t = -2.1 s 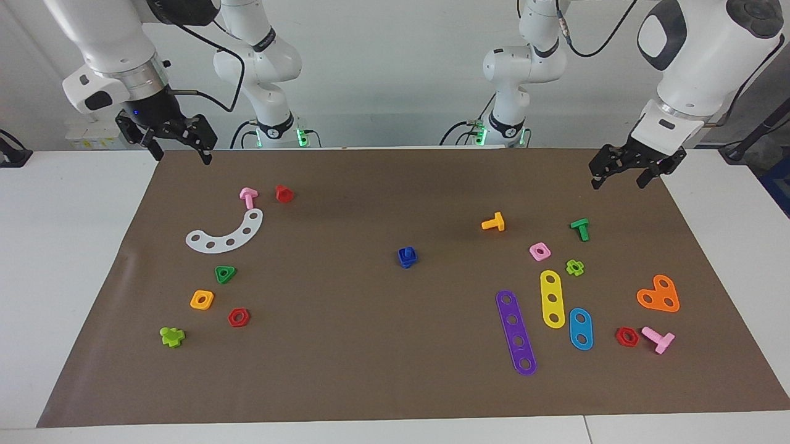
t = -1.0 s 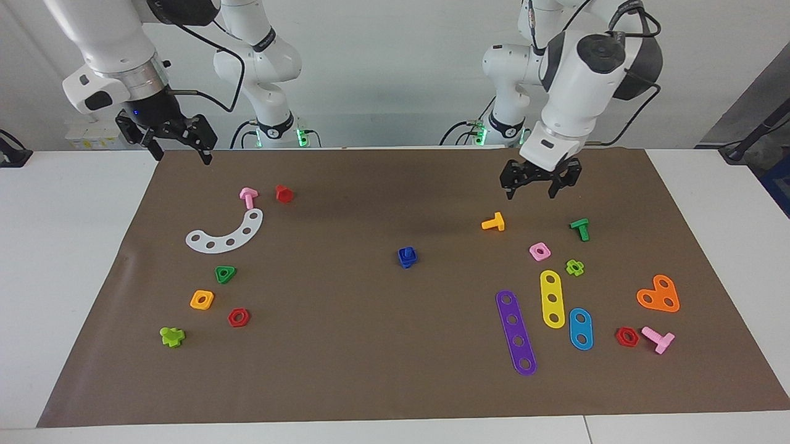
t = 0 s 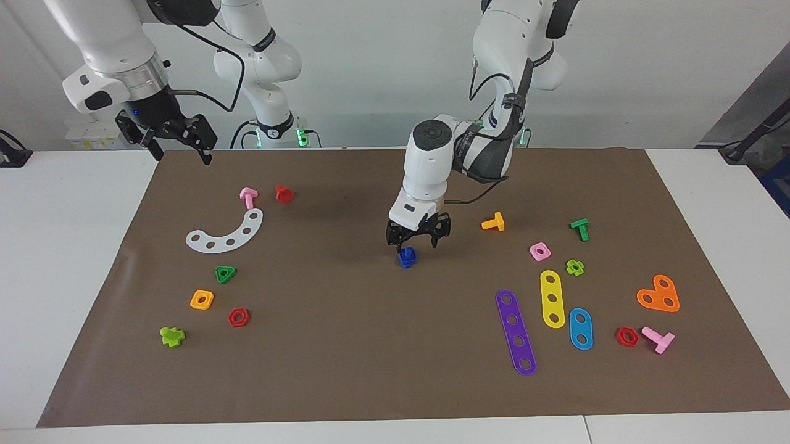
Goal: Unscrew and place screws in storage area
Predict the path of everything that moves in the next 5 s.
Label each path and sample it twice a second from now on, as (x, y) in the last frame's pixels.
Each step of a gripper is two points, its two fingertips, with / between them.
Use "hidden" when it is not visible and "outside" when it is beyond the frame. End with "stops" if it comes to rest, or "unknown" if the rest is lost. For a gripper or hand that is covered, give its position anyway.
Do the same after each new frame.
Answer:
blue square nut: (406, 255) (406, 255) (406, 255) (406, 255) (409, 255) (409, 254) (409, 254) (410, 253) (410, 251) (413, 249) (438, 255)
robot's left gripper: (400, 251)/(432, 245) (397, 263)/(427, 258) (397, 262)/(424, 258) (398, 263)/(423, 259) (398, 262)/(421, 259) (397, 261)/(419, 258) (399, 261)/(418, 258) (400, 260)/(416, 258) (401, 259)/(417, 256) (403, 255)/(419, 251) (423, 260)/(440, 256)

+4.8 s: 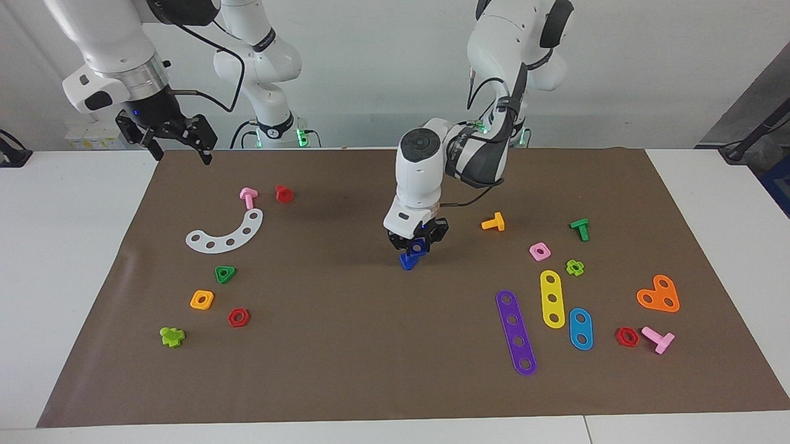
blue square nut: (418, 247) (463, 266) (504, 272) (505, 264) stops
blue triangular-head screw: (409, 260) (409, 260) (409, 260) (409, 260) (409, 260) (409, 260) (409, 260) (409, 260) (401, 260) (346, 264) (273, 273)
robot's left gripper: (408, 253)/(425, 250) (454, 269)/(471, 267) (501, 274)/(519, 274) (497, 262)/(523, 264) (539, 249)/(577, 250) (589, 212)/(629, 213) (592, 190)/(634, 191) (600, 181)/(641, 181) (614, 183)/(657, 183) (611, 191)/(655, 191) (608, 192)/(652, 192)
robot's right gripper: (162, 157)/(207, 161) (162, 157)/(207, 161) (198, 177)/(243, 177) (311, 219)/(351, 220) (370, 244)/(407, 244) (395, 260)/(425, 259) (398, 260)/(418, 259) (398, 259)/(416, 258) (403, 258)/(410, 258) (340, 258)/(348, 258) (255, 273)/(262, 274)

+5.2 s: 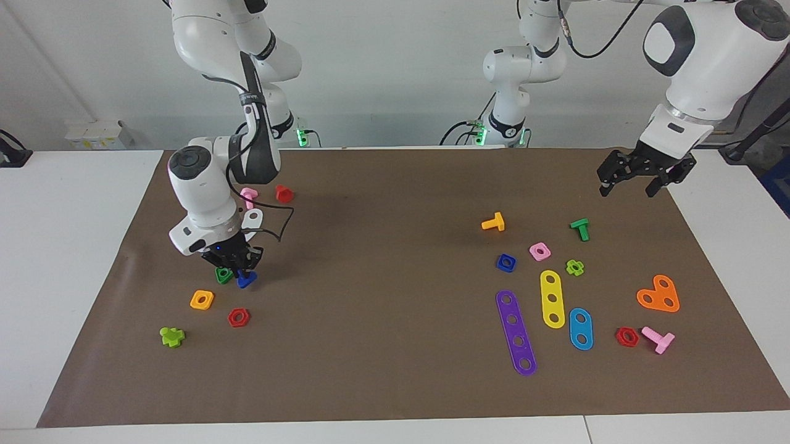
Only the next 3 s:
robot's right gripper: (239, 275)/(246, 275) (246, 273)/(255, 273) (217, 260)/(255, 261) (160, 187)/(203, 191) (154, 155)/(198, 159) (171, 158)/(217, 160) (168, 157)/(214, 160)

